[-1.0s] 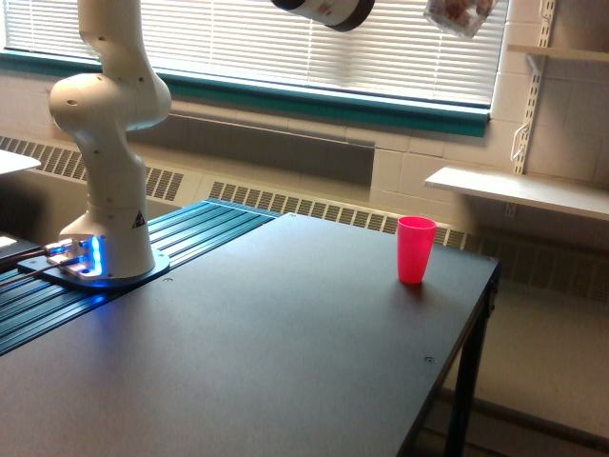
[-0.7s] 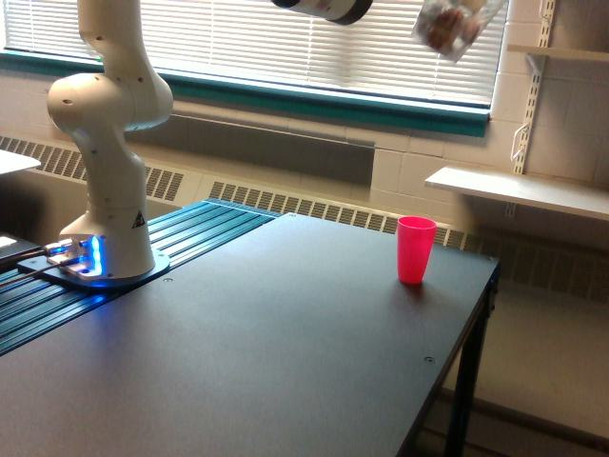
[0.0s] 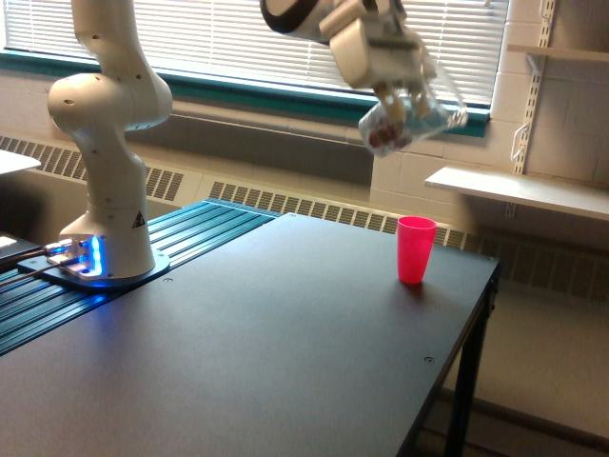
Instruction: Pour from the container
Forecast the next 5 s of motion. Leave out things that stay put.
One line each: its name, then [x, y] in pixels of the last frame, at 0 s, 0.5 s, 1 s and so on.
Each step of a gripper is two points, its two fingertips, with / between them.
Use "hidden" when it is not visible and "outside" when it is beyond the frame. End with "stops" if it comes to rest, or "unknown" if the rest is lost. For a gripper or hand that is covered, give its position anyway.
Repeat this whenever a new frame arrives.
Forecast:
clear plastic cup: [415, 114] [405, 141] [407, 137] [402, 143] [398, 154] [391, 166] [384, 177] [388, 179] [392, 182] [391, 184] [397, 184]
small reddish-brown pieces: [386, 135] [381, 157] [383, 153] [381, 155] [377, 162] [372, 170] [367, 179] [377, 183] [386, 188] [410, 213] hidden
gripper: [409, 119]/[411, 118] [404, 147]/[405, 146] [406, 142]/[408, 142] [402, 147]/[404, 146] [397, 157]/[399, 156] [390, 169]/[392, 168] [381, 179]/[383, 178] [384, 182]/[386, 181] [389, 180]/[392, 180] [388, 183]/[391, 182] [393, 182]/[396, 182]

